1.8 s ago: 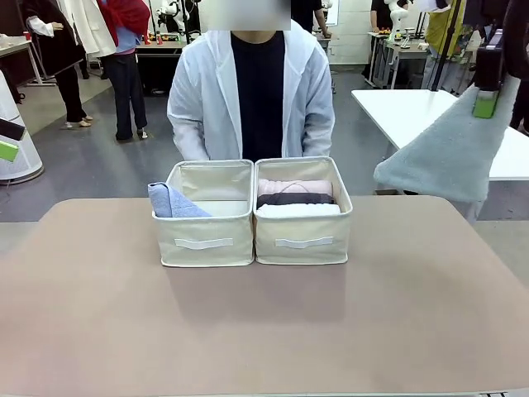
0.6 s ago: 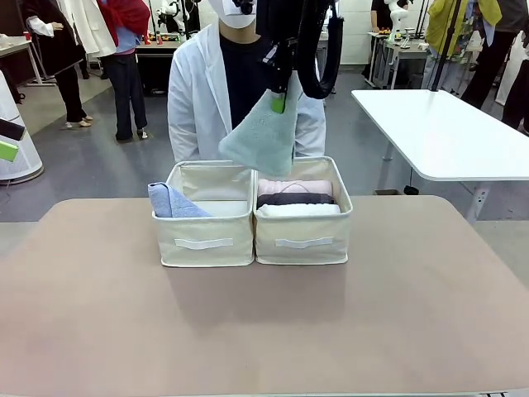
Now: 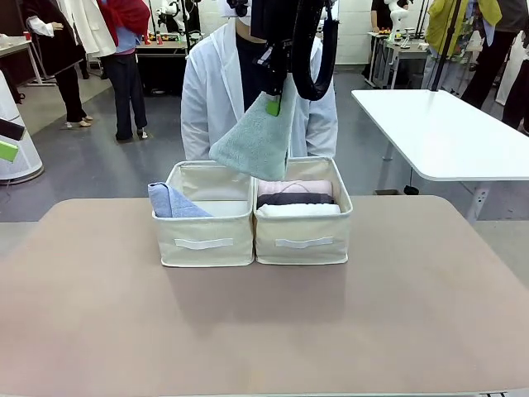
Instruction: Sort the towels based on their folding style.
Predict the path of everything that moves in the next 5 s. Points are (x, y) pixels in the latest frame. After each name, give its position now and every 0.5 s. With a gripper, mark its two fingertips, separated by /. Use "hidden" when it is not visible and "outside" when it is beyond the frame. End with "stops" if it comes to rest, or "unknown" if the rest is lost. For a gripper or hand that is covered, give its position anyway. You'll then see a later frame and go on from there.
light green folded towel: (260, 141) (231, 152) (212, 148) (215, 170) (215, 175) (215, 180) (215, 186) (217, 194) (221, 200) stops
robot's right gripper: (279, 111)/(273, 114) (250, 125)/(245, 128) (231, 118)/(228, 122) (231, 140)/(229, 144) (234, 149)/(232, 153) (233, 150)/(231, 153) (227, 159)/(225, 163) (230, 164)/(229, 169) (234, 177)/(233, 181) (236, 179)/(236, 183) (238, 178)/(236, 186)

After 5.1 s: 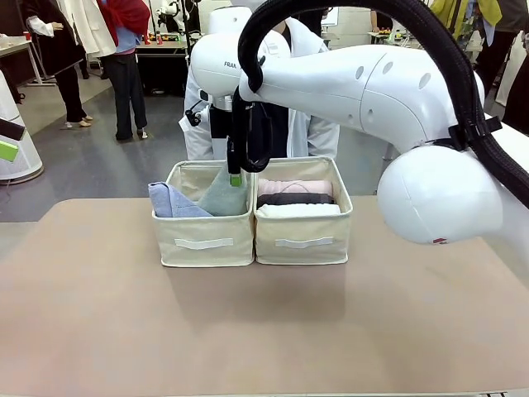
robot's right gripper: (237, 176)/(235, 186) (237, 170)/(234, 186) (235, 160)/(232, 176) (260, 115)/(255, 130) (311, 119)/(300, 132) (376, 153)/(360, 173) (368, 150)/(352, 169) (374, 145)/(358, 165) (373, 146)/(357, 166) (381, 127)/(372, 139) (475, 114)/(490, 114)

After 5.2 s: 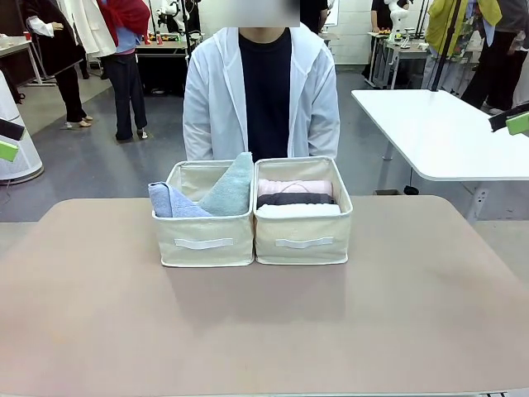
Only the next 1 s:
robot's right gripper: (491, 125)/(506, 127) (498, 118)/(521, 127) (499, 120)/(522, 128)

